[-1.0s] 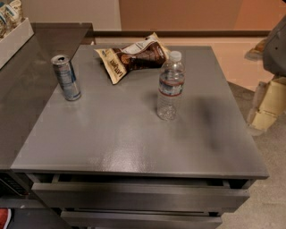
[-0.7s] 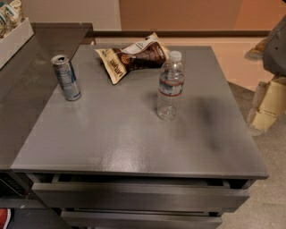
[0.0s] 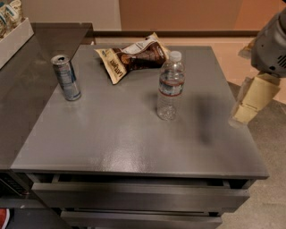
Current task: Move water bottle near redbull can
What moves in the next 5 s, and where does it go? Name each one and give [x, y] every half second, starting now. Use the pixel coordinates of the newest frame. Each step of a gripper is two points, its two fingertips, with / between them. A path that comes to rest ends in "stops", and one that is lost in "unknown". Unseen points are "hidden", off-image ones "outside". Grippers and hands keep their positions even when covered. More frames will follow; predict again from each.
clear plastic water bottle: [170, 87] [170, 87] [170, 87] [170, 87] [170, 87] [169, 83] [166, 77] [151, 61] [132, 47] [114, 47] [100, 53]
robot gripper: [234, 123]/[241, 54] [203, 107]/[224, 52] [186, 99]/[211, 51] [176, 94]/[200, 51] [168, 90]/[183, 58] [163, 82]/[171, 70] [160, 76]/[168, 64] [145, 61]/[153, 49] [125, 47]/[134, 35] [107, 46]/[117, 35] [92, 52]/[102, 41]

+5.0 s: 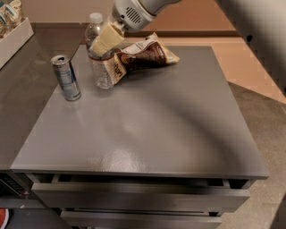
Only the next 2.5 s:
clear plastic water bottle: [100, 53] [92, 62] [87, 68] [87, 71] [92, 73] [95, 75]
robot gripper: [92, 52]/[102, 41] [83, 61]/[93, 50] [79, 66]/[89, 55] [76, 72]/[87, 56] [75, 79]/[88, 52] [74, 83]/[88, 49]

